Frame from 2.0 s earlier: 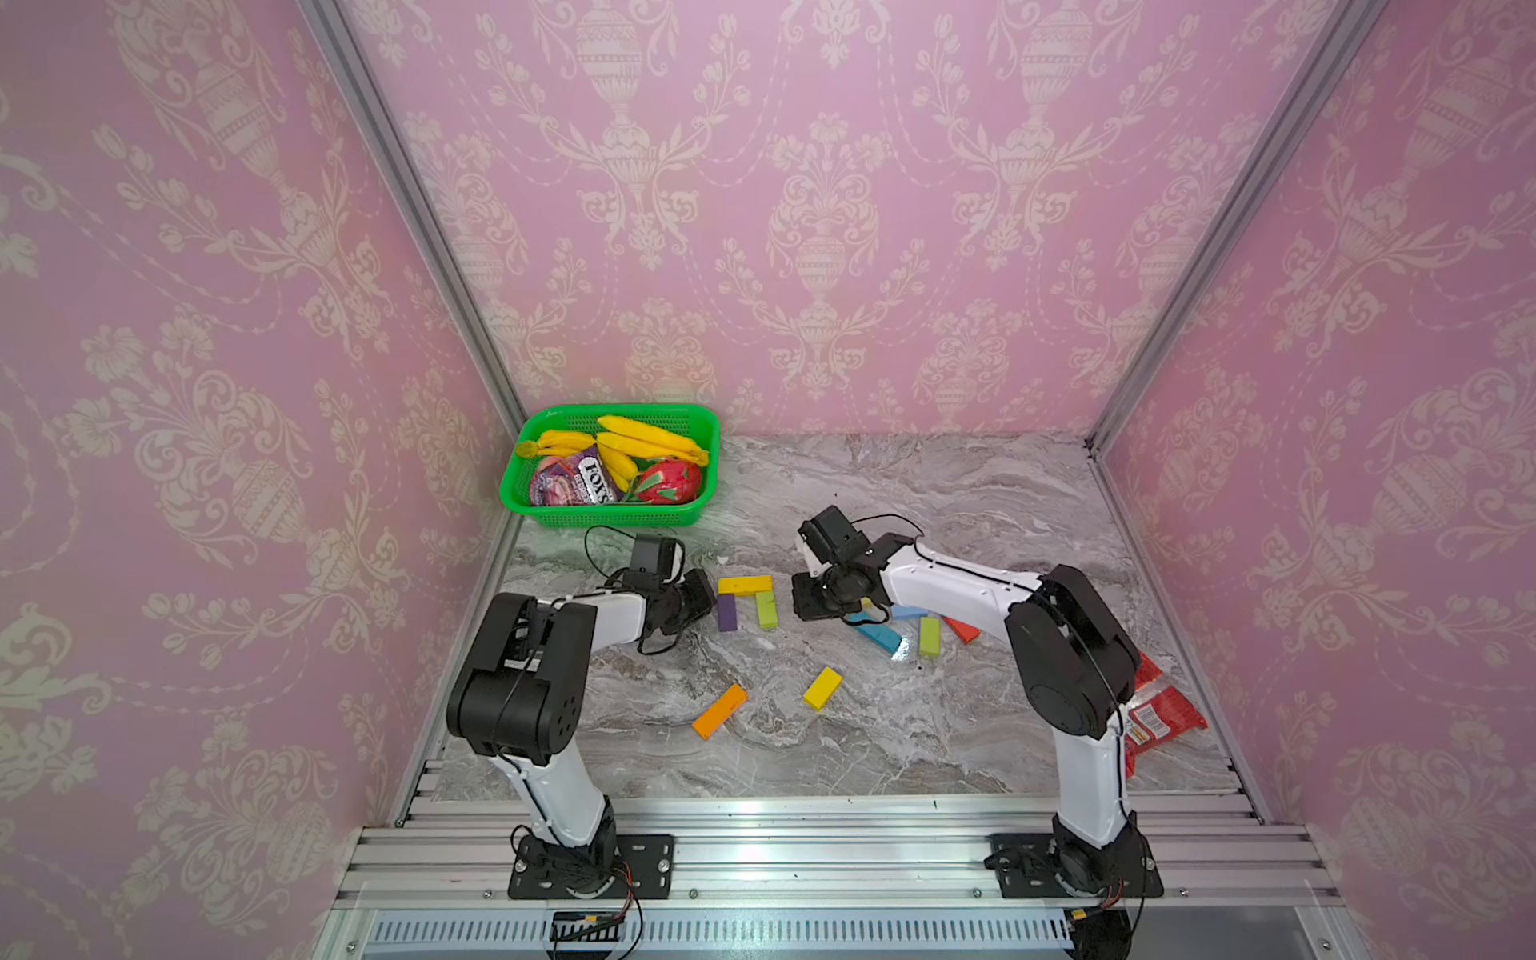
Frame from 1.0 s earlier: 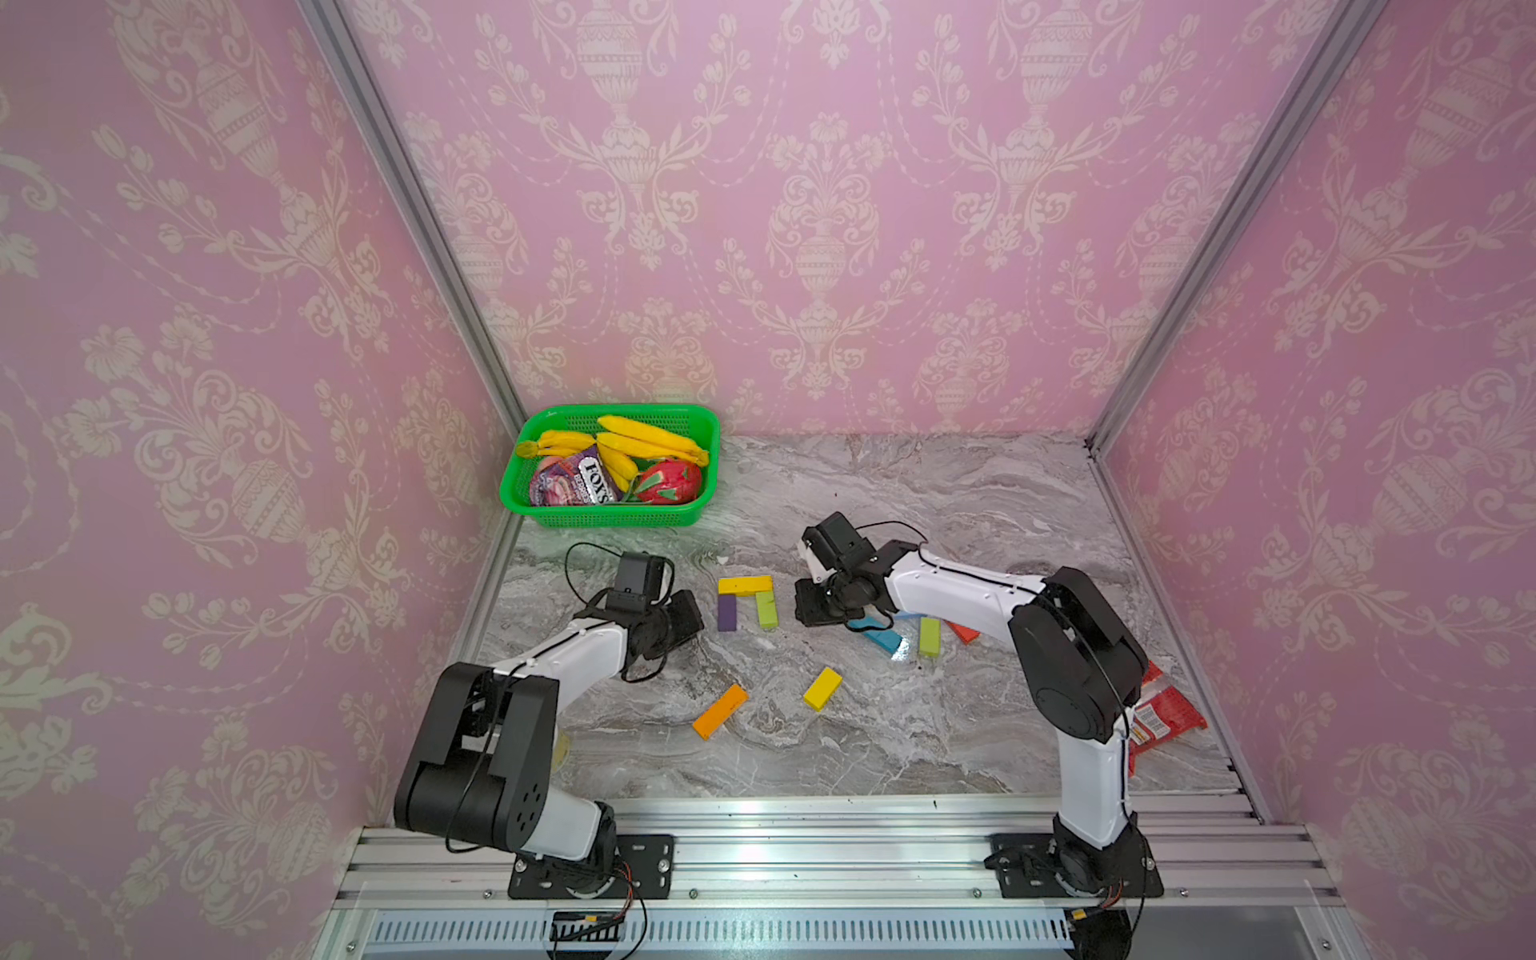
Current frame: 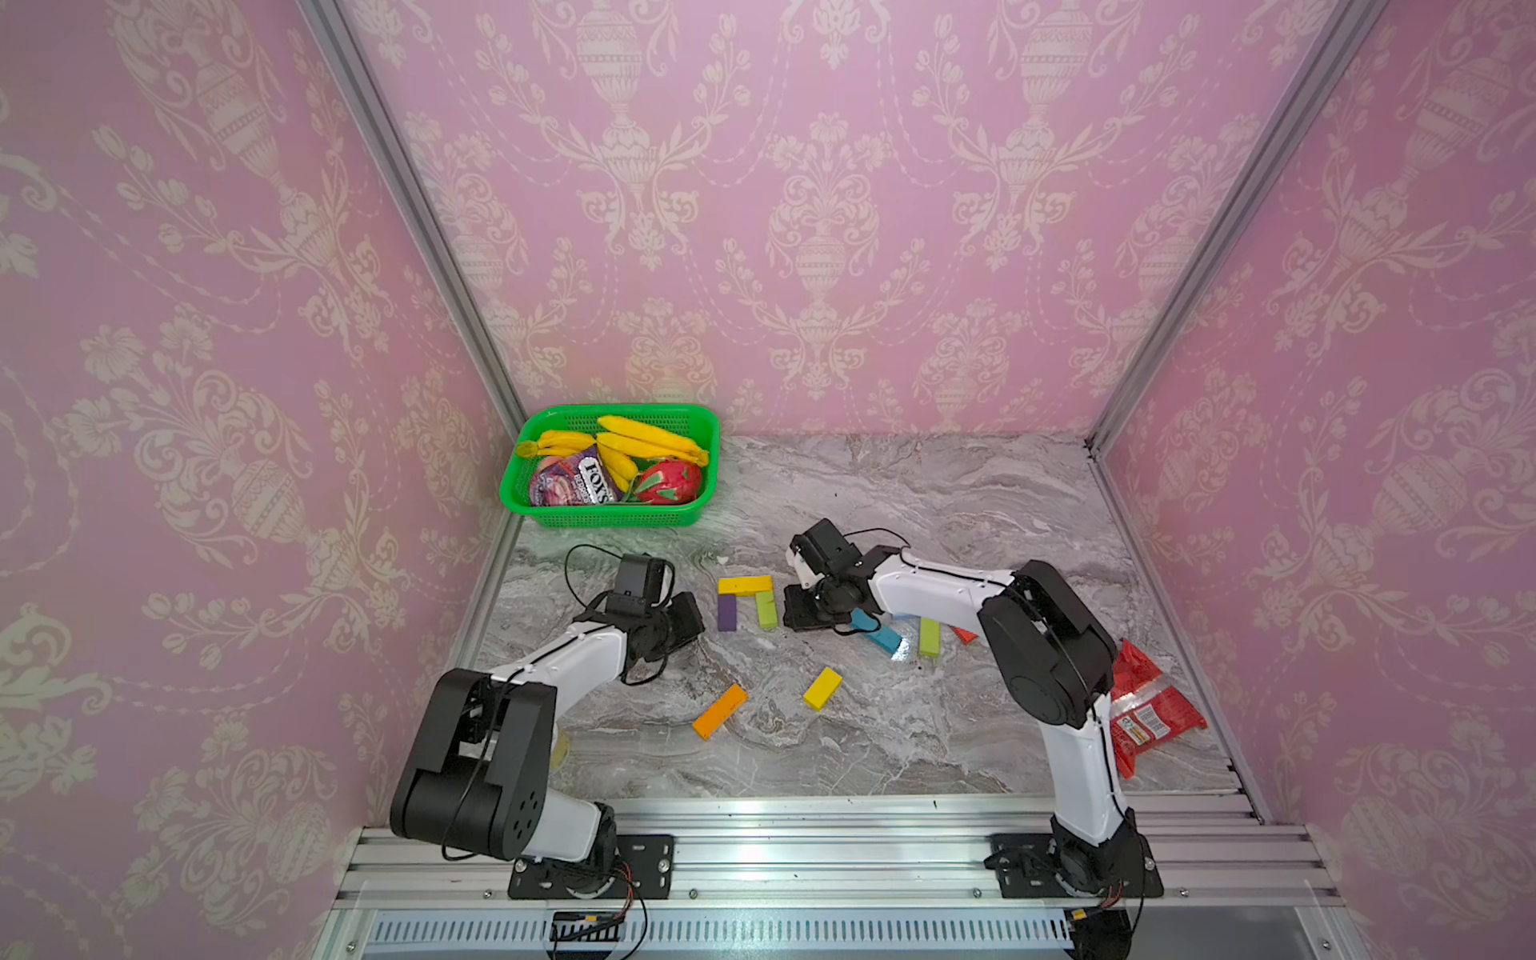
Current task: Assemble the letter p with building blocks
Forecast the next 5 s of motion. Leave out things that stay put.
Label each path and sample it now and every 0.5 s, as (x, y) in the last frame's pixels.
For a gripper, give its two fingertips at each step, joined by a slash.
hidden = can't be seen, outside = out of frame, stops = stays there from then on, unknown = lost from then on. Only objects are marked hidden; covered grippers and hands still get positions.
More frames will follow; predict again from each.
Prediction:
robot's right gripper: (785, 621)/(794, 620) (782, 620)/(792, 619) (779, 619)/(789, 619) (778, 618)/(787, 618) (804, 622)/(838, 615) (824, 692)/(869, 665) (817, 708)/(857, 676) (799, 701)/(836, 669) (803, 702)/(837, 672) (810, 700)/(838, 676) (776, 661)/(808, 641)

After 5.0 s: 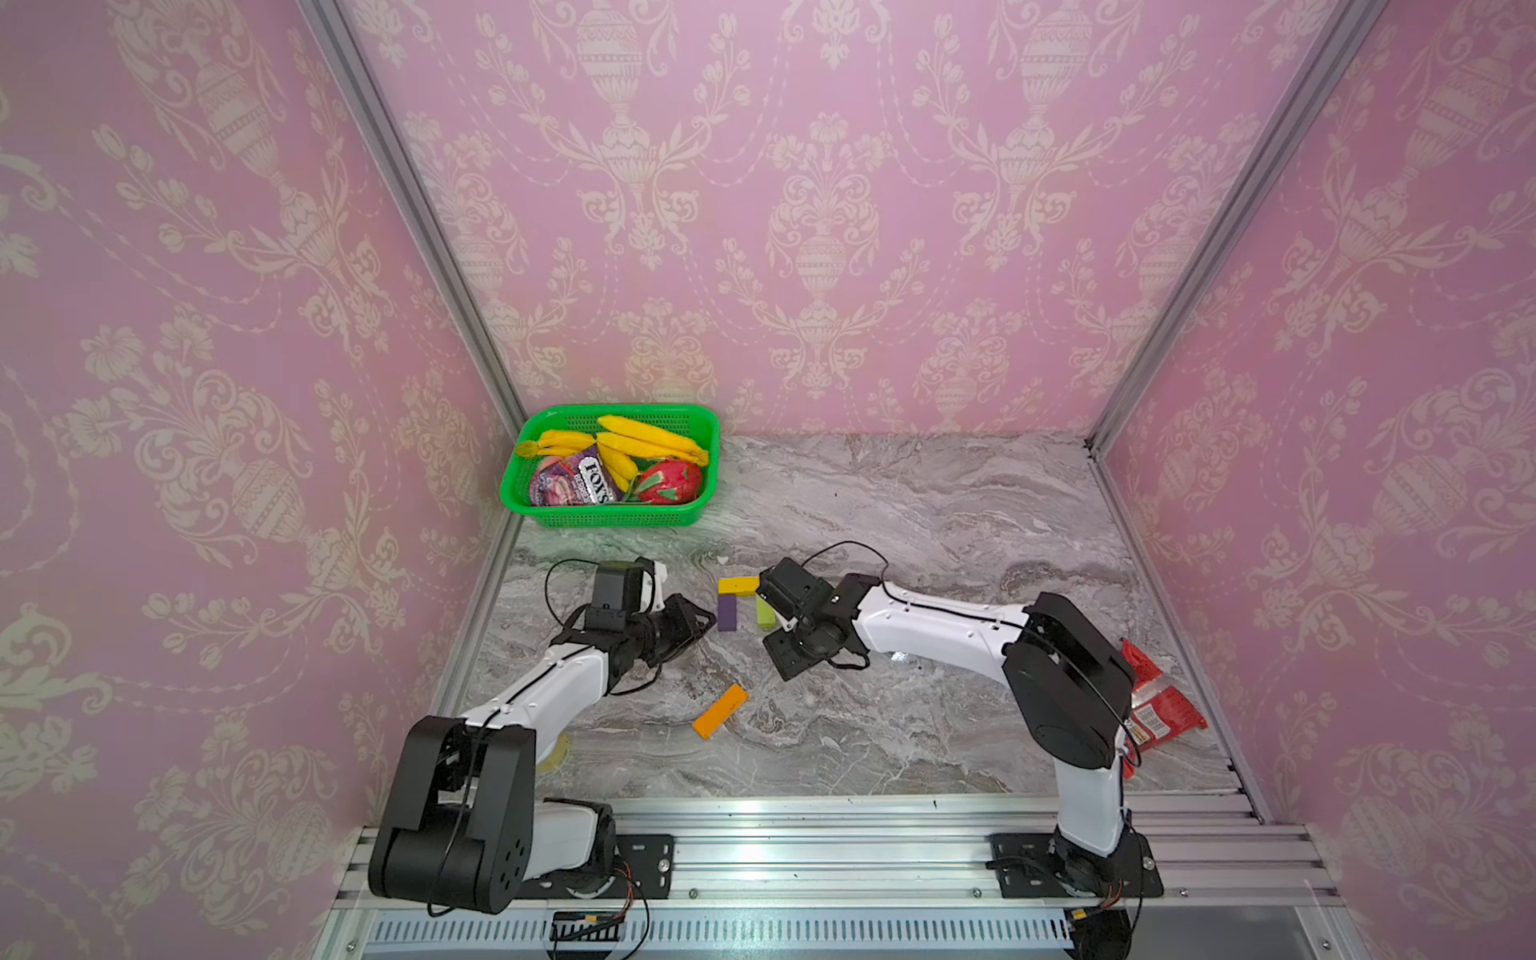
robot's left gripper: (705, 627)/(715, 620) (702, 627)/(712, 619) (701, 626)/(710, 618) (701, 628)/(710, 621) (712, 643)/(720, 638) (727, 658)/(727, 658) (731, 659)/(731, 659) (734, 656)/(735, 656) (738, 646)/(738, 646) stops
robot's right gripper: (776, 661)/(809, 641) (758, 650)/(793, 638) (746, 645)/(782, 637) (737, 643)/(777, 635) (799, 635)/(820, 633) (793, 649)/(797, 649) (783, 655)/(786, 655) (775, 653)/(779, 653) (781, 645)/(784, 645) stops

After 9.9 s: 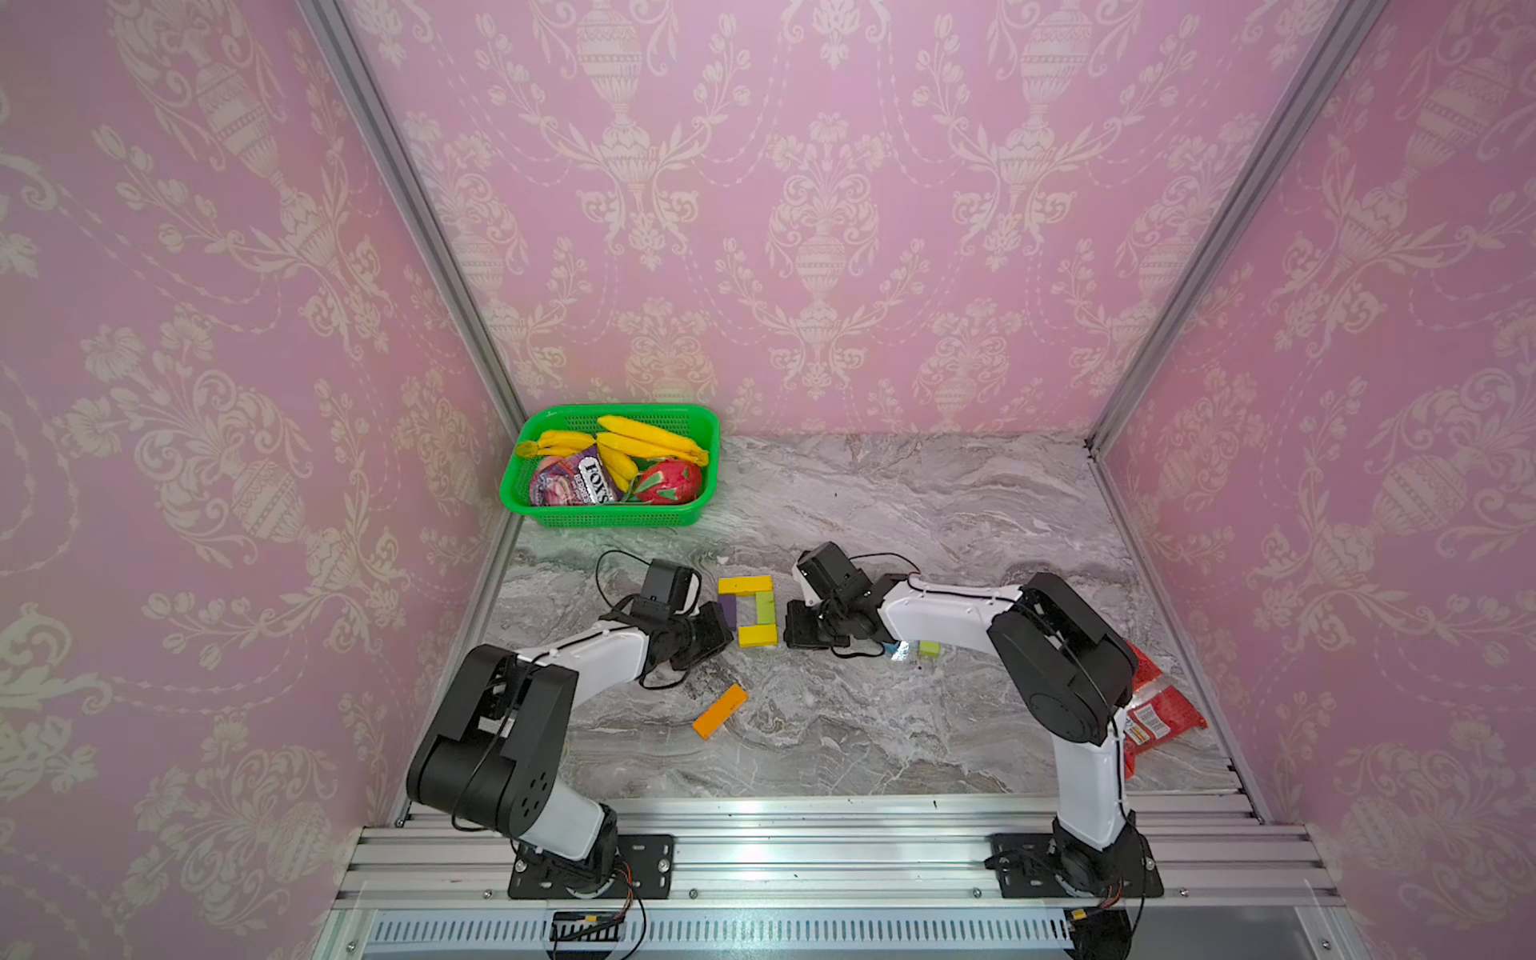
long orange block: (720, 710) (720, 710) (720, 710) (720, 709) (720, 706) (722, 706) (728, 706) (731, 701) (731, 686) (726, 673) (722, 671)
robot's left gripper: (731, 638)/(731, 638) (708, 668)/(708, 668) (697, 706)/(697, 705) (703, 711)/(704, 710) (707, 707)/(708, 707) (710, 706)/(711, 705) (715, 710)/(716, 710) (717, 702)/(718, 702) (719, 684)/(720, 684) (713, 663)/(714, 662) (706, 678)/(706, 678)
robot's right gripper: (786, 636)/(789, 636) (789, 706)/(793, 704) (748, 723)/(751, 722) (740, 710)/(743, 709) (738, 688)/(741, 686) (737, 690)/(740, 689) (740, 695)/(744, 693) (740, 693)/(743, 692) (740, 675)/(743, 674) stops

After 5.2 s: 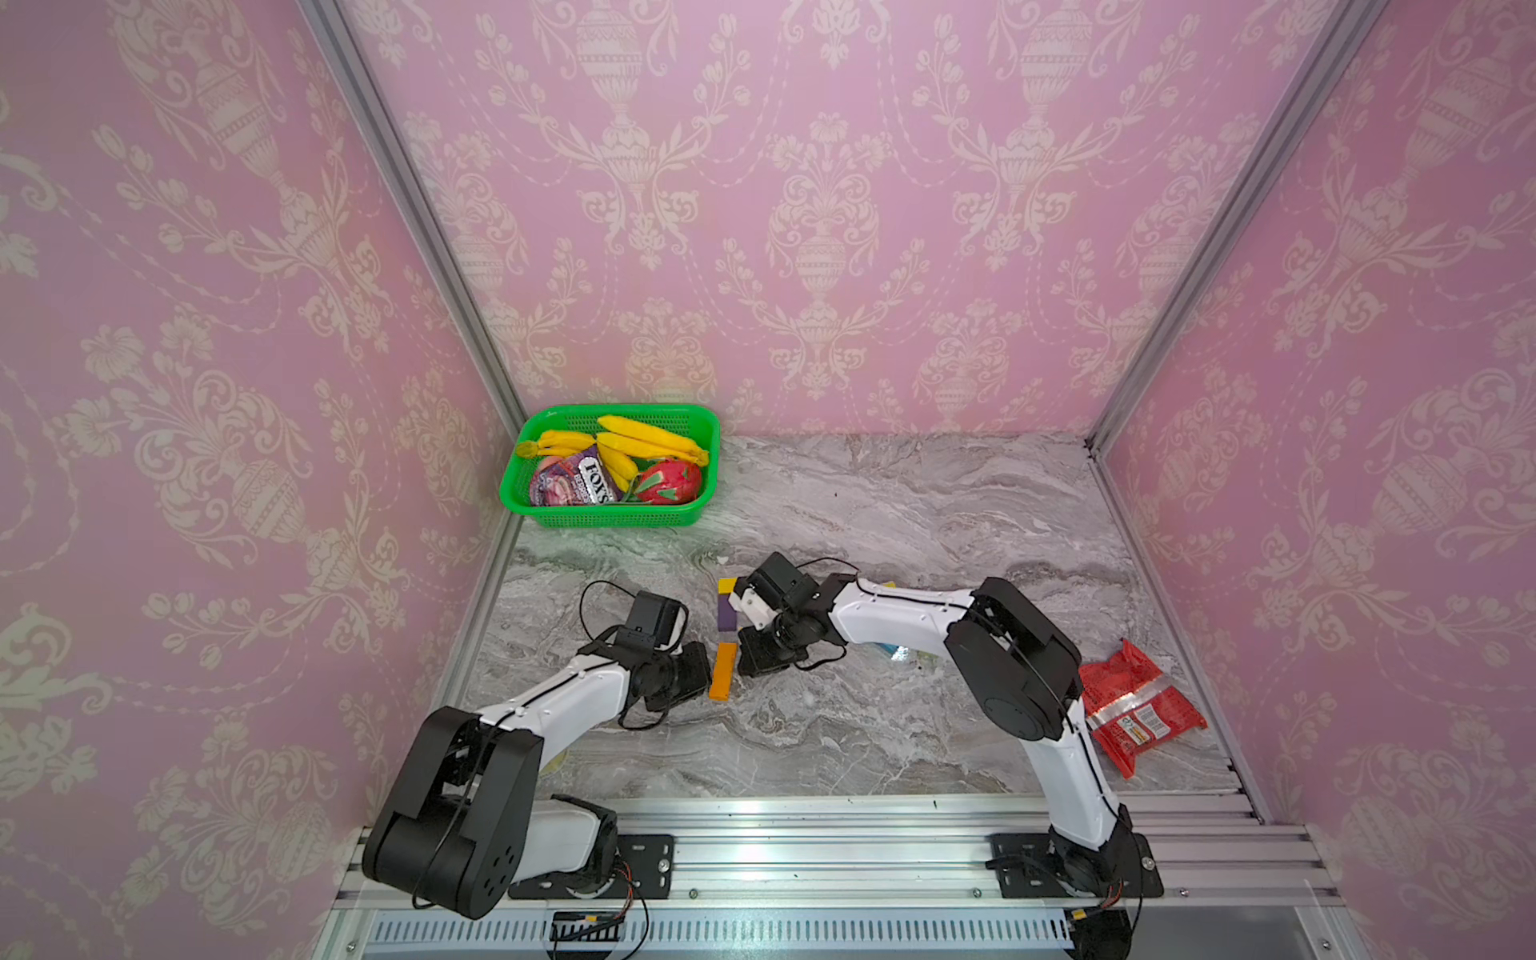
robot's left gripper: (708, 683)/(708, 683) (714, 685)/(715, 685) (718, 677)/(719, 676) (720, 671)/(720, 671) (709, 666)/(710, 665) (711, 660)/(712, 660) (715, 655)/(715, 655) (716, 652)/(716, 651) (716, 652)/(716, 651) (714, 654)/(714, 654) (717, 669)/(717, 669)

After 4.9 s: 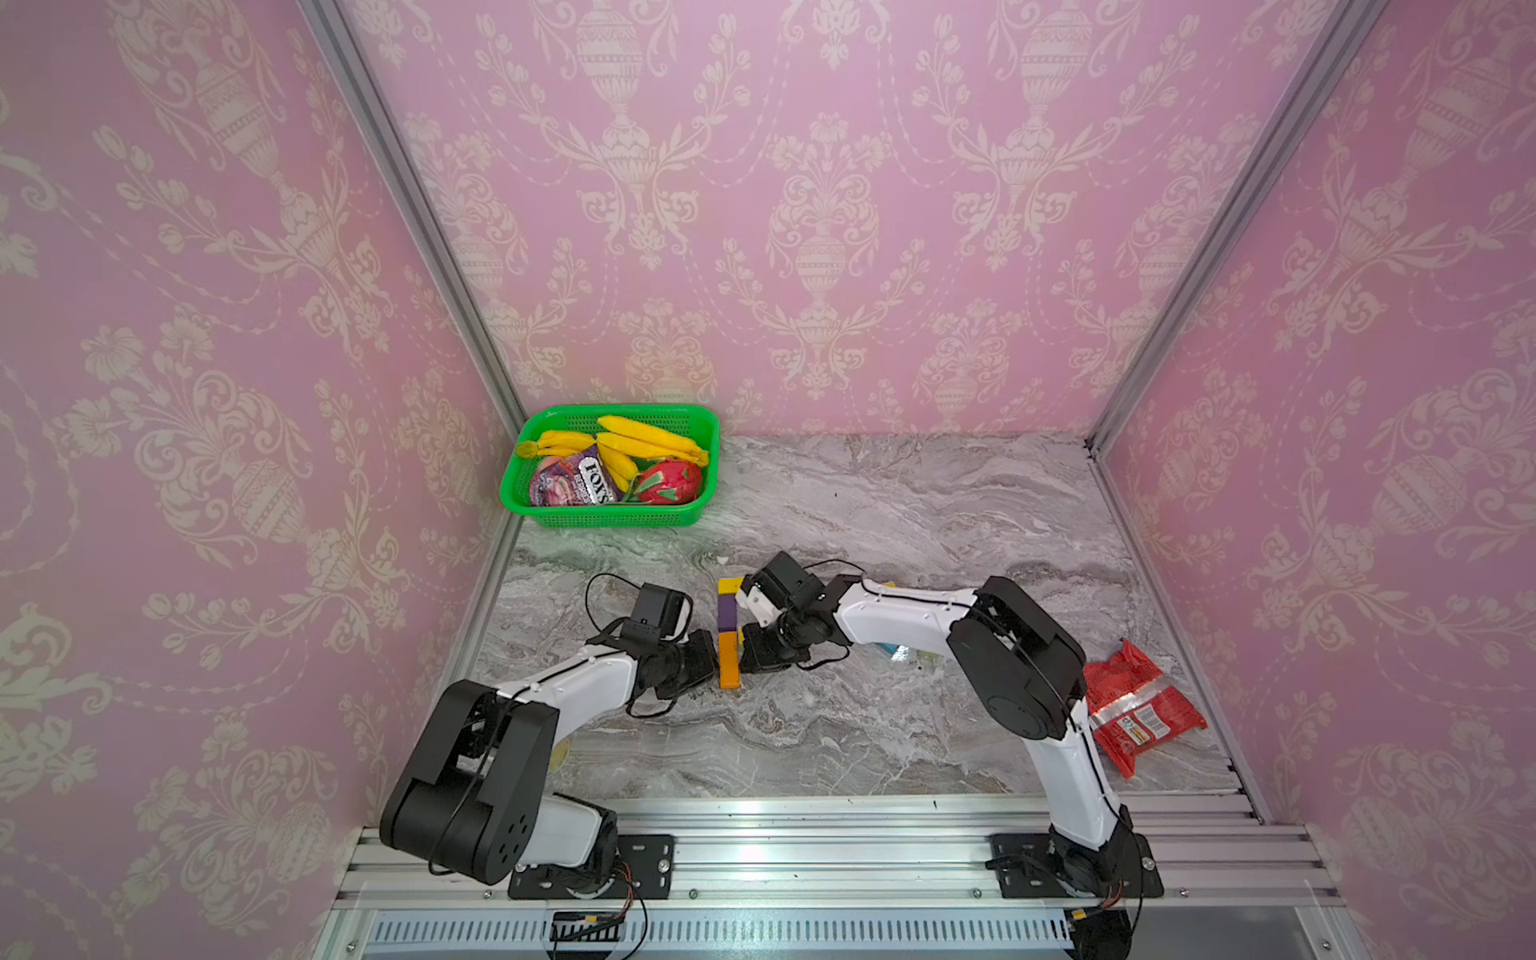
robot's right gripper: (740, 668)/(744, 668) (740, 668)/(743, 668) (740, 668)/(743, 668) (738, 666)/(742, 665) (740, 664)/(743, 664) (741, 664)/(744, 663) (774, 652)/(777, 652) (778, 648)/(781, 648) stops

